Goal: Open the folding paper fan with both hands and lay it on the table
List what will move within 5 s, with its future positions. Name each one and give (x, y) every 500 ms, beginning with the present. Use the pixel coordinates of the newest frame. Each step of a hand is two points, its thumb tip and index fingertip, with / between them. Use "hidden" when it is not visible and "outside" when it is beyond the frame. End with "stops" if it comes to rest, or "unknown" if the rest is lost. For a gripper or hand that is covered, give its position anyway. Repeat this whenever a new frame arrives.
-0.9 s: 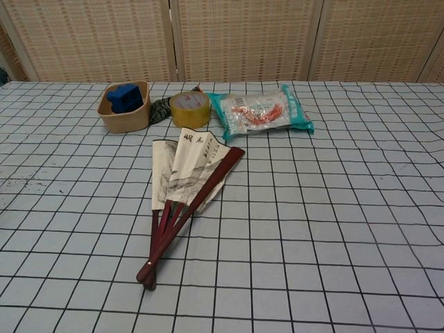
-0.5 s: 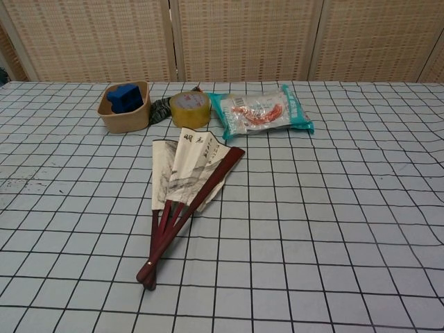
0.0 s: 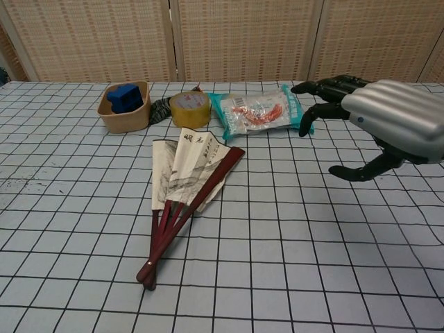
folding paper fan with dark red ribs: (186, 192) (186, 192) (187, 194) (179, 187) (119, 142) (86, 116) (78, 114) (103, 113) (118, 97) (141, 96) (167, 104)
left robot hand: outside outside outside outside outside (64, 165)/(73, 154) (64, 138)/(61, 134) (62, 137)/(58, 133) (33, 123)/(28, 119) (18, 118)/(14, 113) (8, 117)/(5, 108)
right robot hand: (330, 169)/(302, 135) (247, 192)/(223, 164) (211, 203)/(201, 189) (202, 187)/(197, 179) (171, 144)/(172, 135) (128, 115)/(132, 106) (108, 113)/(111, 104) (118, 106)/(123, 96) (162, 79)/(166, 68) (207, 70)/(209, 59) (246, 81)/(247, 69)

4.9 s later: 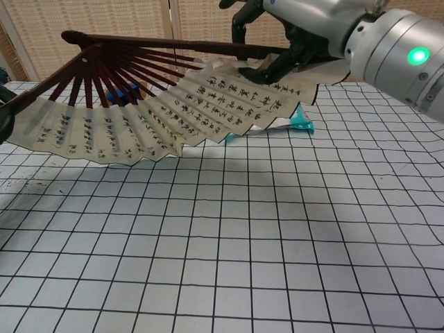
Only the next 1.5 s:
folding paper fan with dark red ribs: (163, 99) (185, 124) (187, 171) (182, 198)
left robot hand: (8, 113)/(6, 105) (7, 131)/(4, 123) (9, 174)/(4, 150) outside
right robot hand: (239, 71)/(241, 59) (271, 122)/(269, 110) (310, 187)/(273, 147) (376, 215)/(315, 145)

